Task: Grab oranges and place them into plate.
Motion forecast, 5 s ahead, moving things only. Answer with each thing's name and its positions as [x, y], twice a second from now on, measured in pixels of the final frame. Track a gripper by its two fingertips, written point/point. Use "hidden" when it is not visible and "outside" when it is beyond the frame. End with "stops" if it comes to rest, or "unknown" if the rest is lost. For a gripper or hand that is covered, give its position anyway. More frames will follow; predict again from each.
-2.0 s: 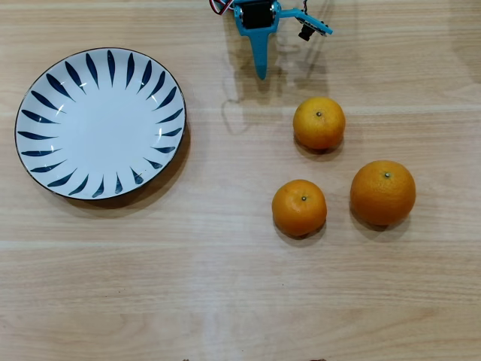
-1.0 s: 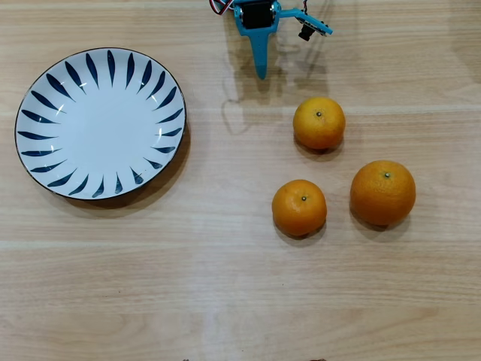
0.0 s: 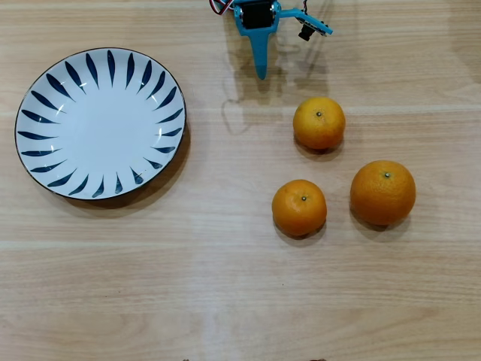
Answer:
small yellowish orange: [319, 123] [319, 123] [319, 123] [319, 123] [319, 123] [319, 123] [319, 123] [319, 123] [319, 124] [316, 120] [292, 103]
gripper: [261, 82]/[261, 82] [261, 82]/[261, 82] [255, 81]/[255, 81] [281, 63]/[281, 63] [334, 77]/[334, 77] [343, 78]/[318, 91] [356, 76]/[310, 81] [361, 106]/[313, 112] [349, 126]/[303, 130] [342, 131]/[307, 132] [315, 104]/[279, 103]

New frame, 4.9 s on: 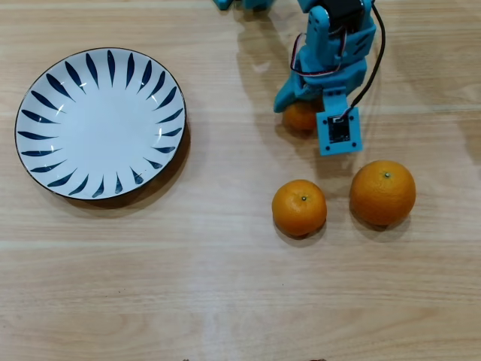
small yellowish orange: [307, 105] [233, 94] [158, 83] [101, 105] [81, 111] [70, 112] [66, 113] stops
small orange: [299, 208] [299, 208] [299, 208] [299, 208] [299, 208] [299, 208] [299, 208] [299, 208] [283, 194] [242, 162] [202, 129]
gripper: [326, 110]/[291, 110] [244, 97]/[204, 98] [167, 91]/[130, 86] [166, 97]/[115, 88] [207, 95]/[201, 95] [288, 117]/[287, 117] [326, 166]/[293, 172] [334, 186]/[288, 196] [326, 204]/[283, 212] [321, 207]/[288, 212] [253, 148]/[216, 151]

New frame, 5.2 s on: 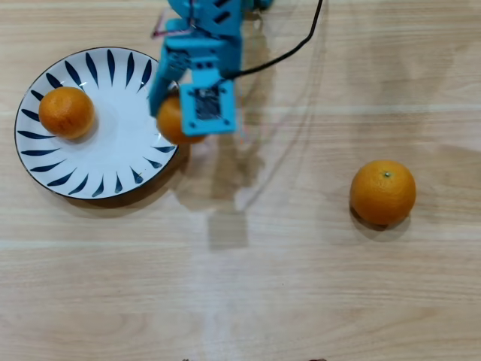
small orange: [186, 116] [143, 91] [145, 94] [146, 98] stops
large orange: [383, 193] [383, 193] [383, 193] [383, 193] [383, 193] [383, 193] [383, 193] [383, 193] [383, 193] [384, 196] [356, 185]
gripper: [203, 116]/[167, 114] [164, 98]/[132, 92] [173, 102]/[128, 96] [265, 67]/[265, 67] [385, 108]/[385, 108] [398, 141]/[392, 144] [416, 151]/[371, 176] [423, 164]/[372, 192] [422, 188]/[372, 212] [421, 198]/[382, 216] [397, 193]/[358, 211]

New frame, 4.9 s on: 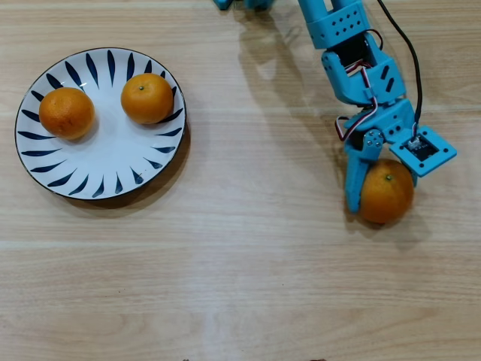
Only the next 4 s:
large orange: [382, 190] [252, 163] [119, 116] [95, 109] [92, 150] [96, 158] [89, 158] [98, 160] [98, 160]
gripper: [414, 194]/[375, 213] [309, 183]/[262, 193] [123, 138]/[73, 118] [110, 135]/[68, 115] [115, 137]/[67, 115] [137, 138]/[108, 128] [233, 95]/[233, 95] [256, 72]/[256, 72] [257, 66]/[257, 66]

